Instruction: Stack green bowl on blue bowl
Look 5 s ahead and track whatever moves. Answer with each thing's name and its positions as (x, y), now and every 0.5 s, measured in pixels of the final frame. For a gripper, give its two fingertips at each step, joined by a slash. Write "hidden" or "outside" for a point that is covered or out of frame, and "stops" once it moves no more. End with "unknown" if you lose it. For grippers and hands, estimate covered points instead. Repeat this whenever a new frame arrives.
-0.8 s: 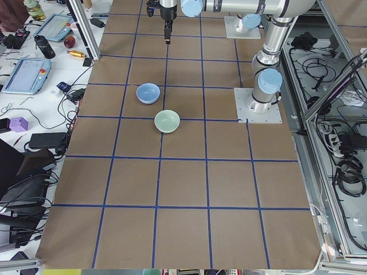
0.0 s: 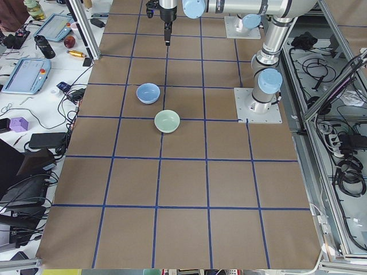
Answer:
green bowl: (167, 121) (167, 121) (167, 121) (167, 121) (167, 121) (167, 121) (167, 121) (167, 121) (164, 114) (159, 102) (154, 90)
black robot gripper: (167, 46)/(168, 42) (167, 47)/(168, 44) (165, 66)/(165, 61) (163, 94)/(163, 89) (163, 115)/(163, 109) (165, 125)/(165, 119) (166, 135)/(166, 129) (167, 135)/(167, 131) (163, 126)/(163, 123) (157, 113)/(157, 110) (152, 100)/(152, 97)

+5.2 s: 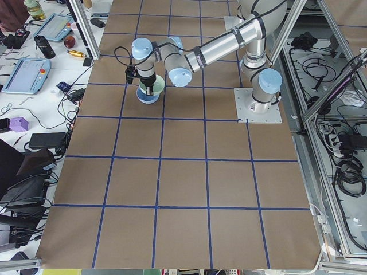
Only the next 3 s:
green bowl: (152, 85) (148, 86) (146, 87) (148, 88) (148, 91) stops
black robot gripper: (150, 96)/(150, 93) (146, 96)/(146, 94) (145, 97)/(145, 94) (147, 98)/(147, 95) (147, 101)/(147, 96) (152, 86)/(152, 81) (159, 63)/(159, 58)

